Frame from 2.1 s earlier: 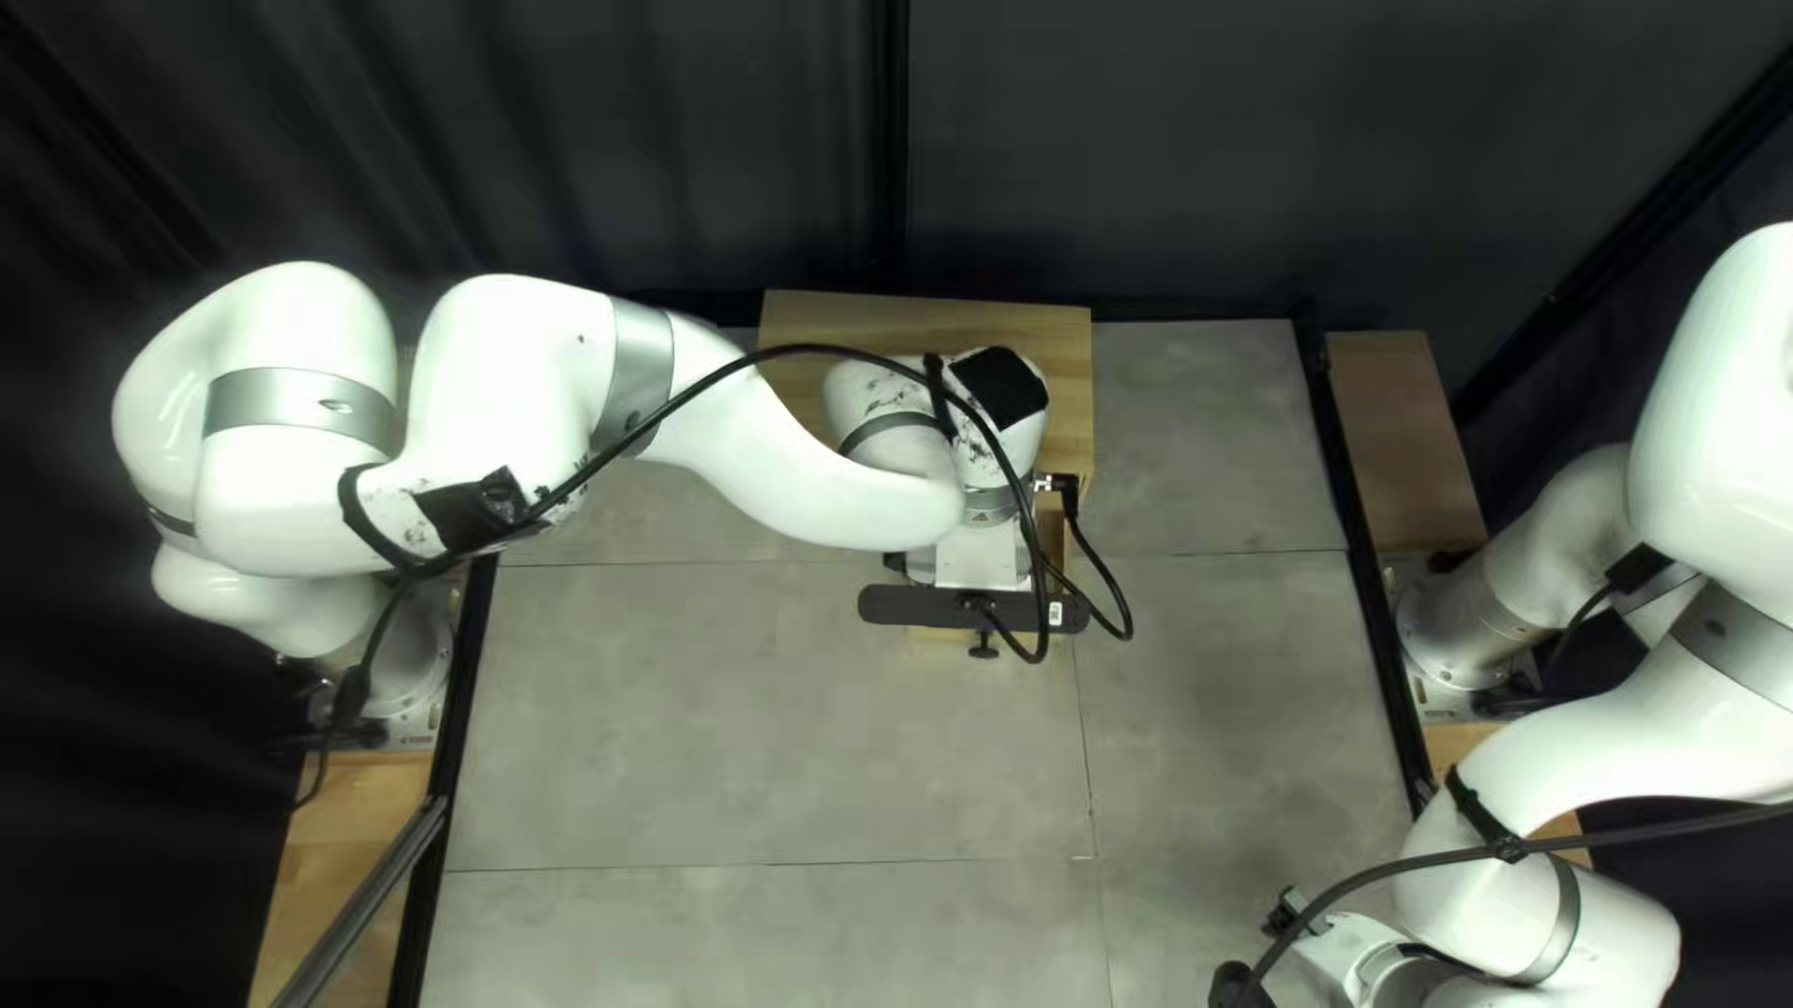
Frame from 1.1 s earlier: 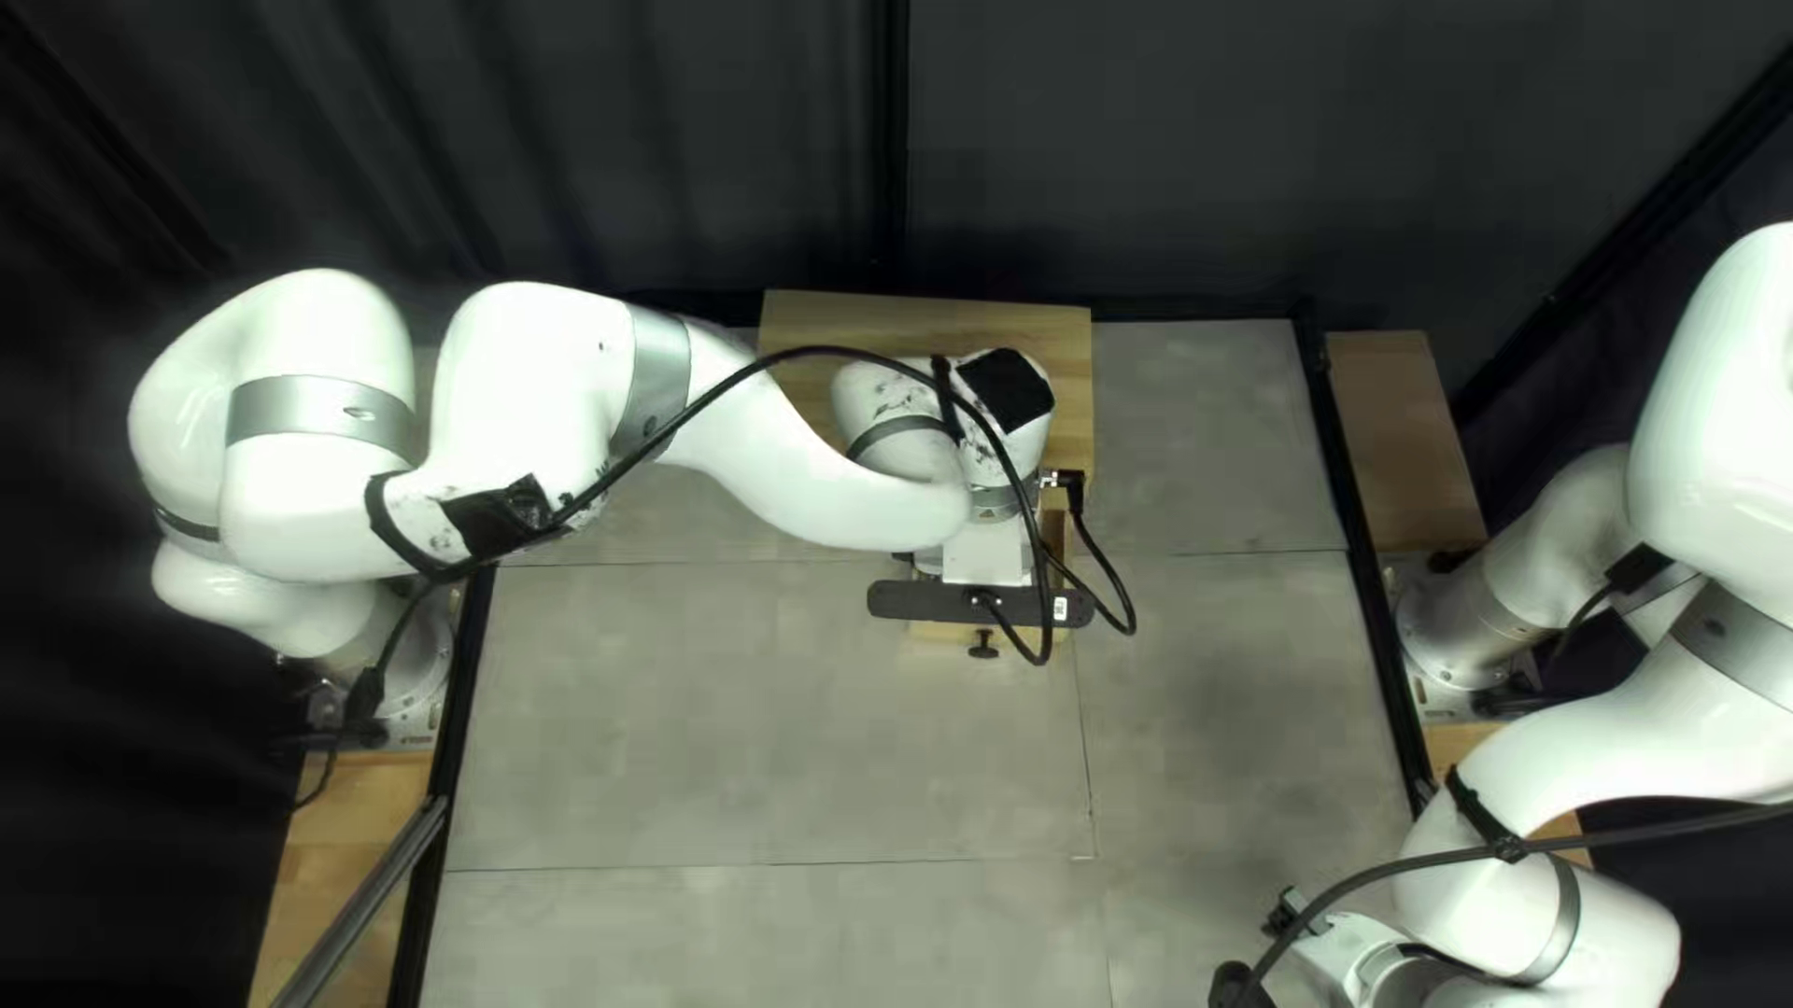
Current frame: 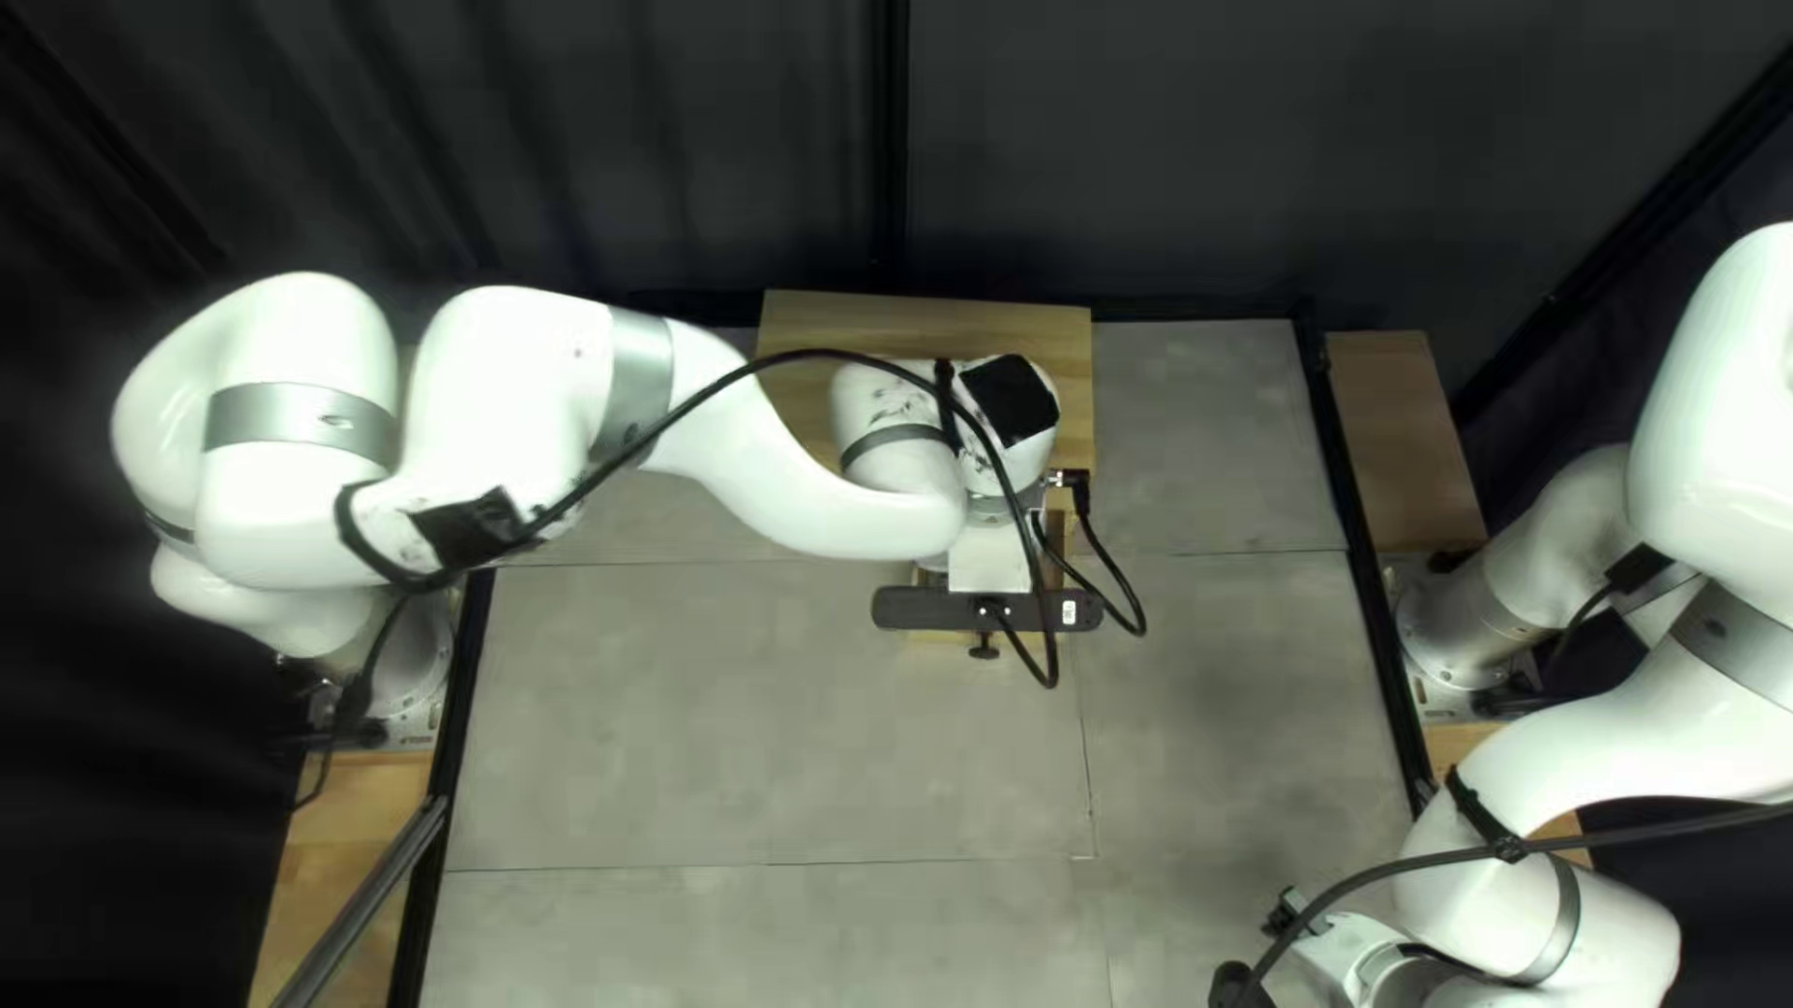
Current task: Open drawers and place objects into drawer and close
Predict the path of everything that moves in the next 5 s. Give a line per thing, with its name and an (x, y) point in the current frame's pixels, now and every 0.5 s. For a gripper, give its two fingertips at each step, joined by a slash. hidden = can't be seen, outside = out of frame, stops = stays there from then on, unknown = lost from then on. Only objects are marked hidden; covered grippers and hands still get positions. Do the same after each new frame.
left gripper: (969, 580)/(1045, 577) (915, 650)/(999, 644) (809, 764)/(899, 750) (677, 872)/(769, 854) (559, 961)/(650, 937) (488, 983)/(574, 954) (448, 994)/(532, 960) stops
right gripper: (1280, 927)/(1353, 969) (1280, 927)/(1353, 969) (1280, 927)/(1353, 969) (1280, 927)/(1353, 969) (1280, 927)/(1353, 969) (1280, 927)/(1353, 969) (1270, 923)/(1343, 964) (1225, 905)/(1303, 942) (1168, 870)/(1247, 900) (1107, 831)/(1188, 852) (1105, 830)/(1186, 843)

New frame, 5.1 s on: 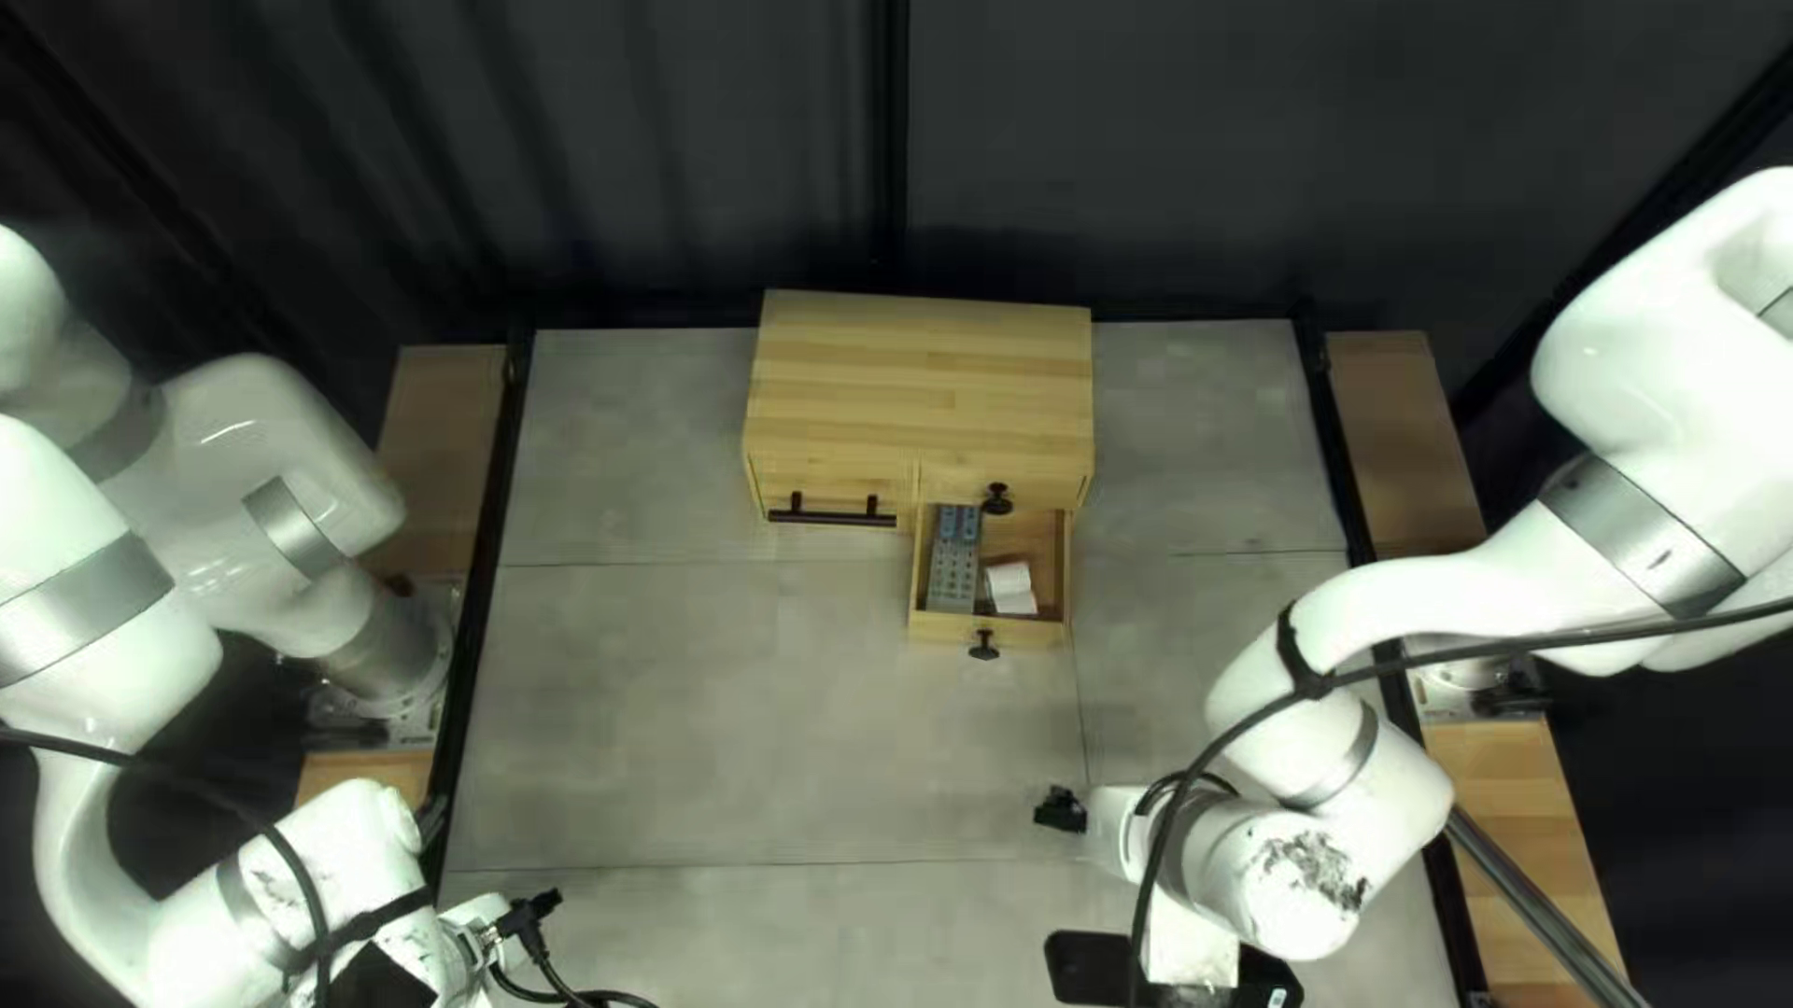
right gripper: (1107, 832)/(1188, 843) (1086, 825)/(1161, 828) (1055, 803)/(1109, 803) (1032, 784)/(1060, 784) (1017, 755)/(1031, 755) (1002, 724)/(1016, 722) (992, 711)/(1006, 708) (989, 700)/(1003, 698) (990, 689)/(1004, 687) (991, 678)/(1005, 677) (992, 670)/(1006, 670)

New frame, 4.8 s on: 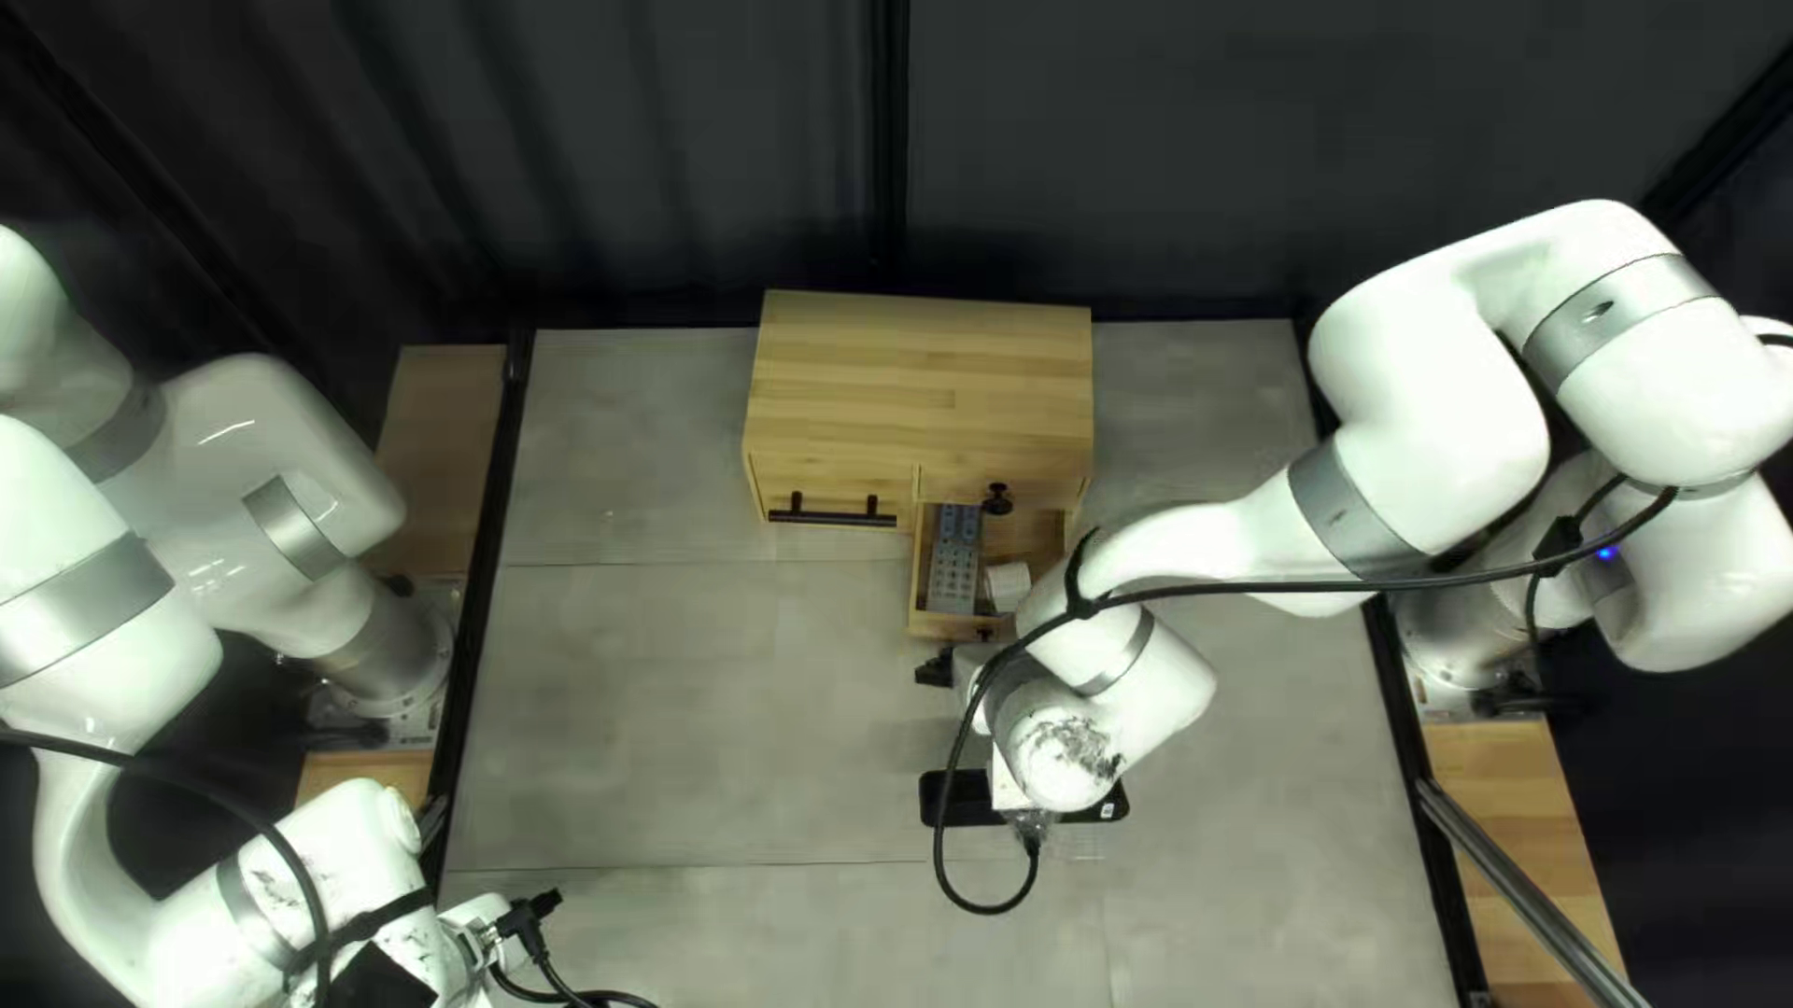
small wooden drawer with black knob: (989, 574) (990, 572) (991, 569) (992, 565) (992, 560) (992, 551) (992, 544) (992, 532) (994, 518) (995, 509) (995, 502)
gray remote control: (955, 557) (957, 556) (958, 555) (958, 551) (958, 546) (958, 537) (958, 530) (958, 518) (958, 504) (958, 495) (958, 488)
small white box: (1011, 588) (1014, 586) (1016, 583) (1017, 579) (1017, 574) (1017, 565) (1017, 558) (1017, 546) hidden hidden hidden
right gripper: (992, 672)/(1006, 672) (993, 669)/(1007, 669) (994, 665)/(1008, 665) (995, 661)/(1009, 661) (995, 655)/(1009, 655) (989, 644)/(1003, 644) (987, 637)/(1001, 637) (986, 622)/(1000, 622) (986, 605)/(1000, 605) (985, 596)/(999, 596) (984, 589)/(998, 589)

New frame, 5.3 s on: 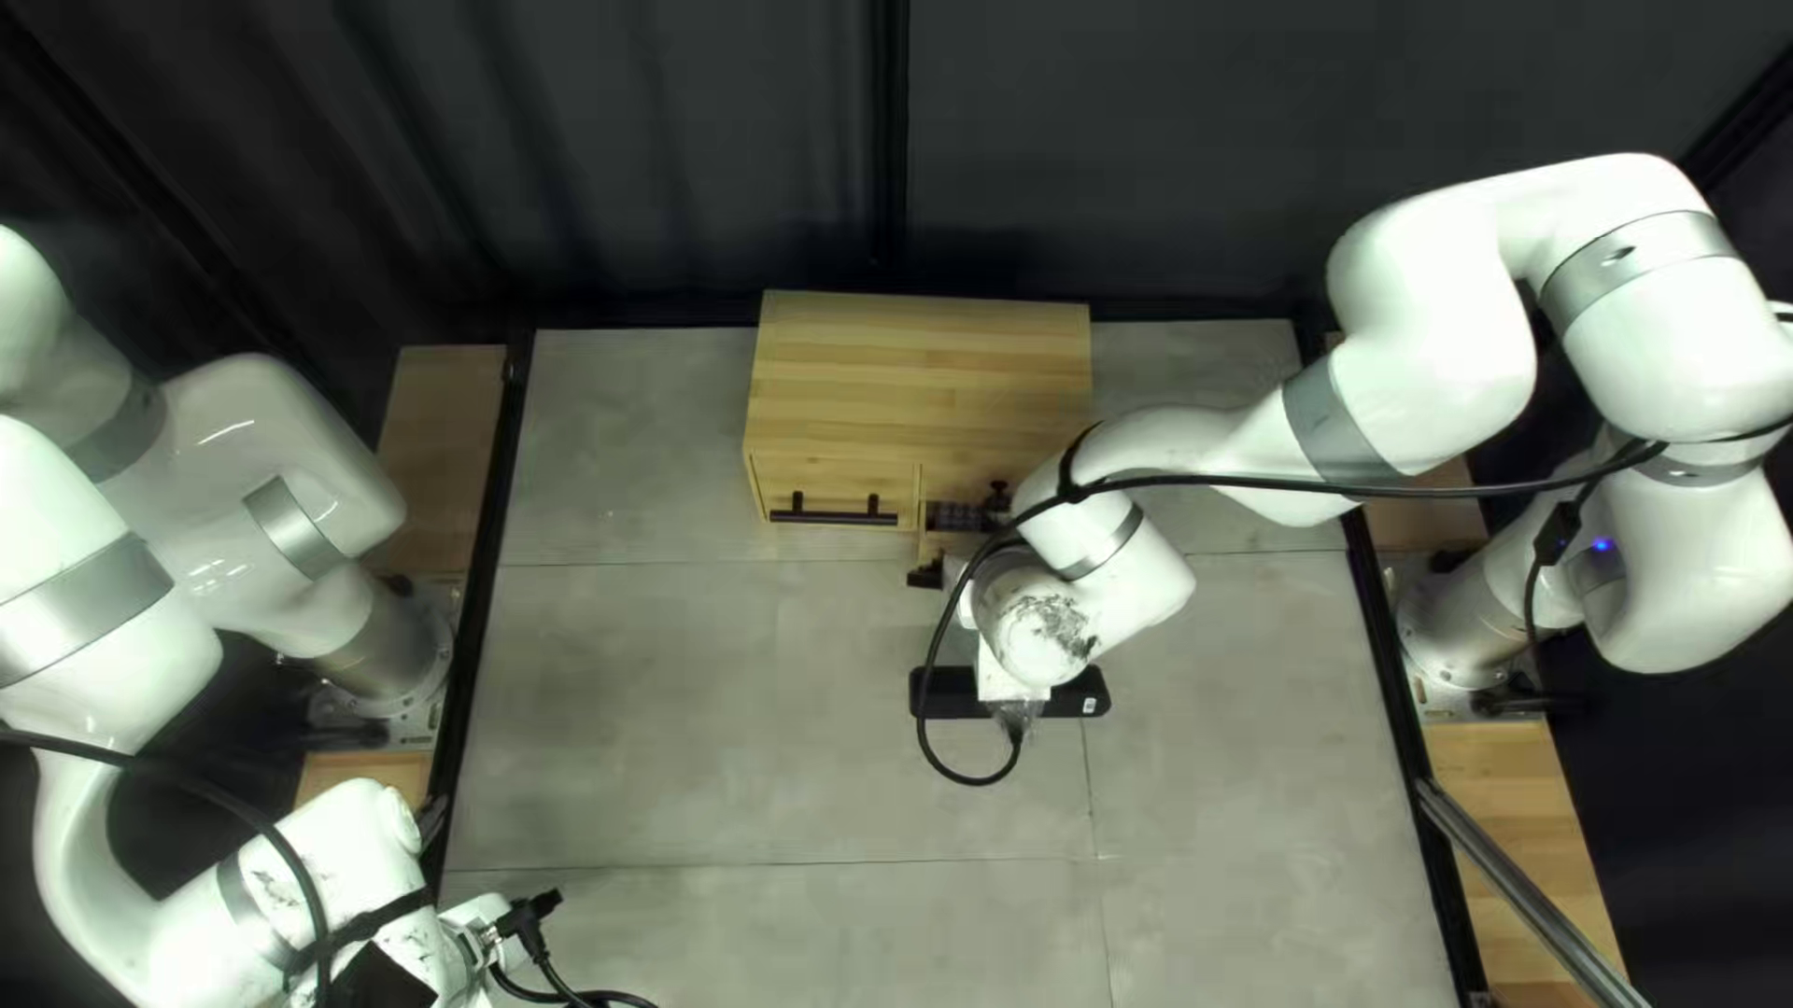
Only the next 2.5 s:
small wooden drawer with black knob: (995, 498) (995, 490) (995, 474) stops
right gripper: (983, 585)/(997, 585) (985, 576)/(999, 576) (981, 557)/(995, 557) (986, 546)/(1000, 546) (1001, 574)/(1016, 574) (1017, 602)/(1031, 602)

